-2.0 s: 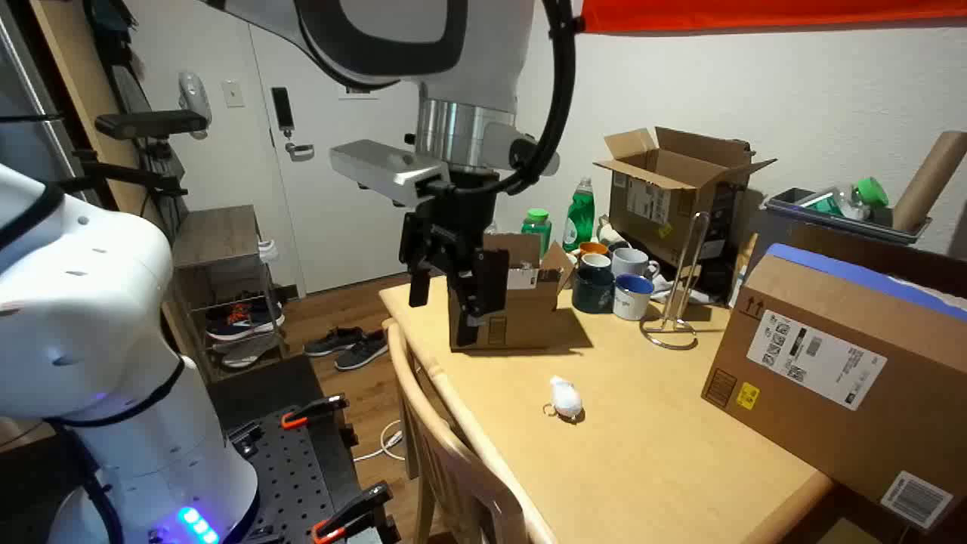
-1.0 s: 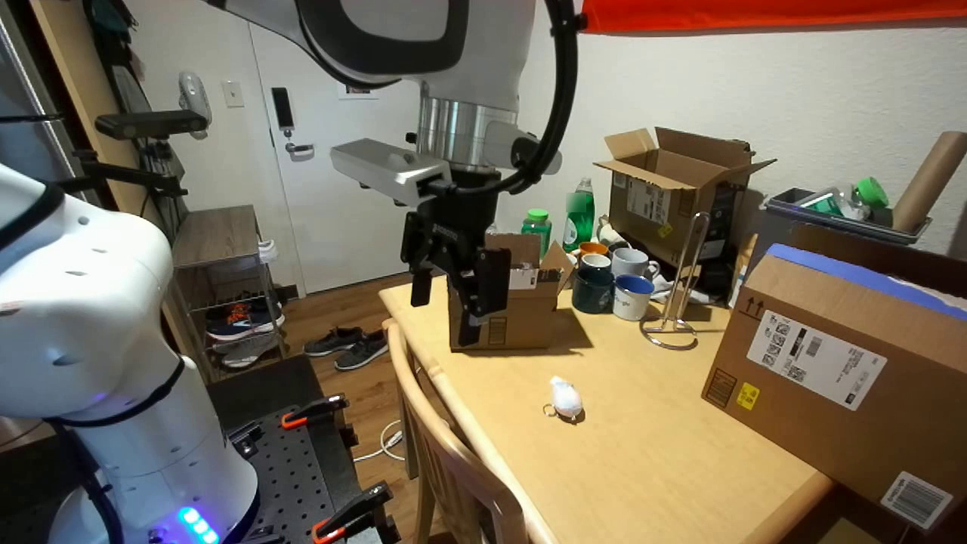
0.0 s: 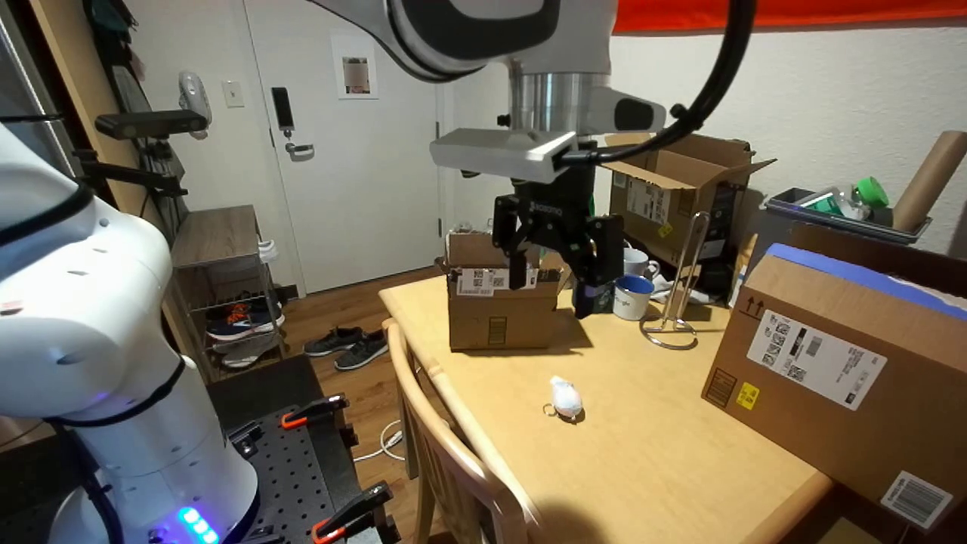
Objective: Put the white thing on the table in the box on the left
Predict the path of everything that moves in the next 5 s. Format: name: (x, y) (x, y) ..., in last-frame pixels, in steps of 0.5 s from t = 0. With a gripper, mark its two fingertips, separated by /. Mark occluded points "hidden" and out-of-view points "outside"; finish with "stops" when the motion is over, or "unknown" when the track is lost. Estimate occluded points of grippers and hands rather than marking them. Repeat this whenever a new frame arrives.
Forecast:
gripper: (584, 312)/(522, 287) (614, 306)/(548, 284) (626, 306)/(562, 287) (627, 316)/(566, 296) (624, 333)/(566, 312) (613, 345)/(558, 324) (608, 363)/(555, 343) (599, 372)/(548, 354) (608, 382)/(555, 366) (612, 392)/(559, 381) (603, 394)/(553, 384)

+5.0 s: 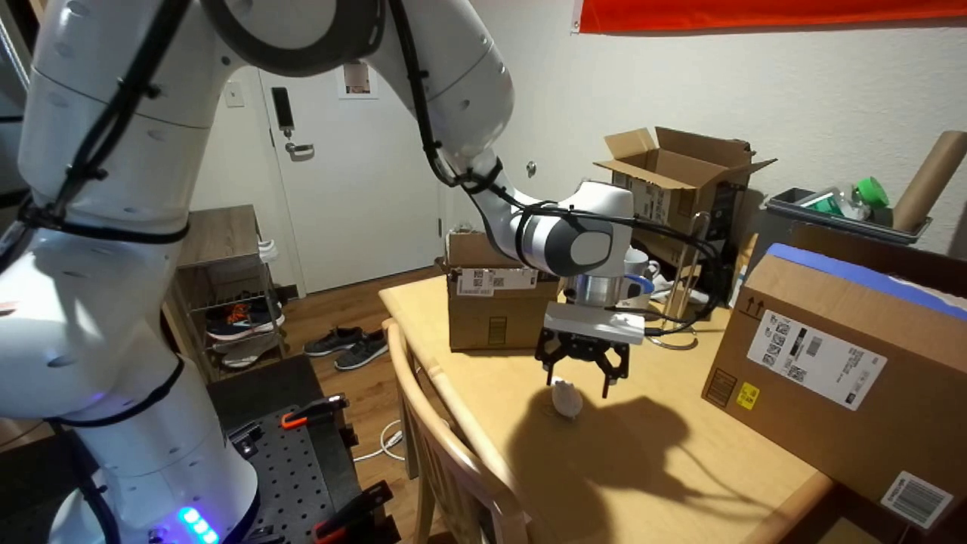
white plush keychain: (565, 399) (565, 399) (565, 399) (565, 399) (565, 399) (568, 399) (570, 399) (575, 400) (578, 399) (570, 385) (562, 358)
gripper: (603, 394)/(553, 384) (596, 401)/(547, 390) (592, 399)/(544, 390) (590, 398)/(543, 390) (601, 405)/(553, 400) (608, 400)/(562, 400) (602, 394)/(557, 397) (590, 407)/(567, 408) (585, 405)/(575, 406) (577, 392)/(567, 392) (562, 367)/(552, 368)

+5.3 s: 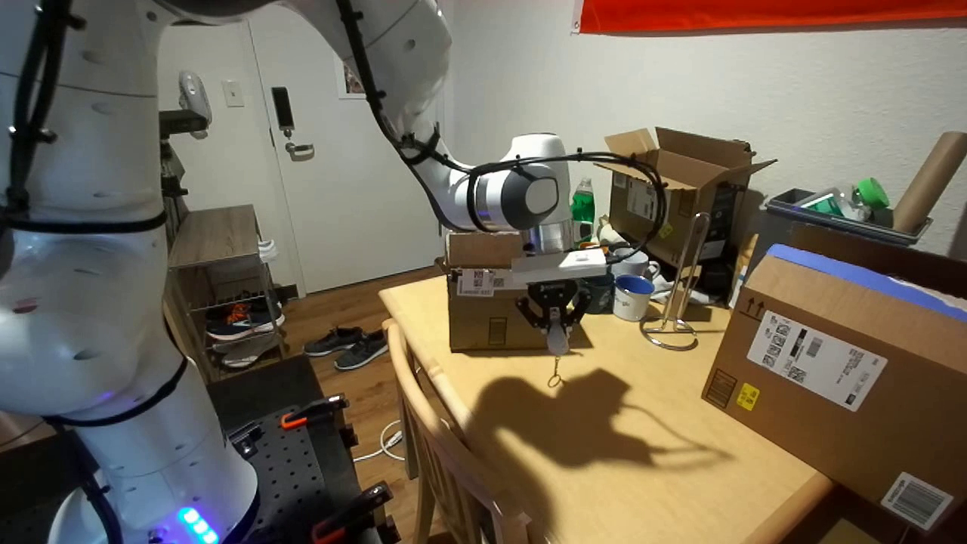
white plush keychain: (556, 337) (554, 304) (542, 258) (530, 225) (508, 220) (503, 228) (504, 241) (504, 254) (505, 261) hidden hidden
gripper: (564, 342)/(554, 343) (561, 310)/(551, 311) (550, 264)/(540, 265) (538, 231)/(529, 232) (515, 227)/(506, 228) (511, 235)/(502, 236) (508, 242)/(500, 243) (508, 251)/(500, 251) (510, 276)/(502, 275) (500, 288)/(488, 287) (512, 277)/(479, 274)

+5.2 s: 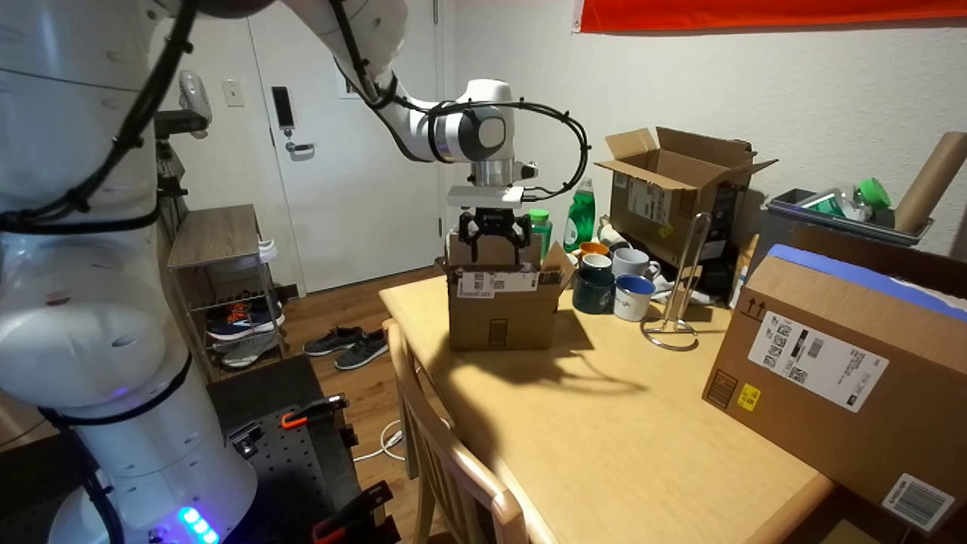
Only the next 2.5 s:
gripper: (516, 264)/(478, 261) (512, 228)/(471, 229) (522, 204)/(478, 204) (547, 201)/(502, 193) (565, 205)/(519, 195) (585, 228)/(539, 214)

